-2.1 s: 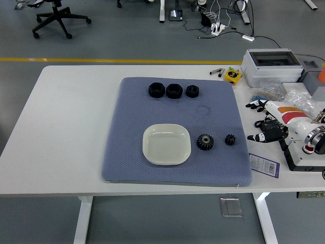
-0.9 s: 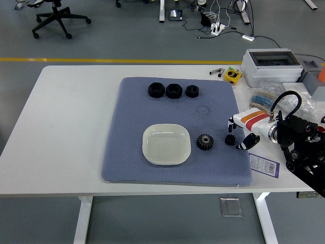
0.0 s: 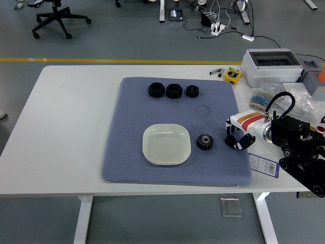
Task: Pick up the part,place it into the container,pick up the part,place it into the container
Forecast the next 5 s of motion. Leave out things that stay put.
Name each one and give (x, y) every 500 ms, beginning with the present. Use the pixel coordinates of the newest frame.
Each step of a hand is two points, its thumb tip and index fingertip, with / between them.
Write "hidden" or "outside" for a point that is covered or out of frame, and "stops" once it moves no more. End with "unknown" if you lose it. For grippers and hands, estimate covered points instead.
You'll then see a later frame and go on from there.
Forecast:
small black gear: (230, 140) (228, 140) (226, 139) (220, 134) (198, 125) (173, 132) (175, 145) (177, 147) stops
white and black robot hand: (233, 146)/(229, 135) (232, 146)/(227, 136) (230, 144)/(226, 135) (223, 140)/(220, 130) (200, 132)/(200, 121) (175, 140)/(175, 128) (171, 149)/(164, 117) (192, 143)/(184, 110) (209, 146)/(201, 118) (207, 150)/(201, 125) (205, 152)/(204, 130)

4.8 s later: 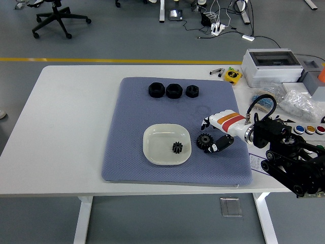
large black gear: (205, 142) (205, 142) (205, 141) (205, 133) (190, 126) (164, 130) (160, 138) stops
white and black robot hand: (205, 151)/(202, 129) (205, 152)/(206, 133) (207, 149)/(208, 133) (206, 142)/(209, 126) (190, 136)/(193, 119) (165, 139)/(166, 118) (160, 134)/(161, 100) (172, 88)/(174, 58) (219, 55)/(199, 40) (312, 44)/(271, 45) (310, 84)/(281, 84)

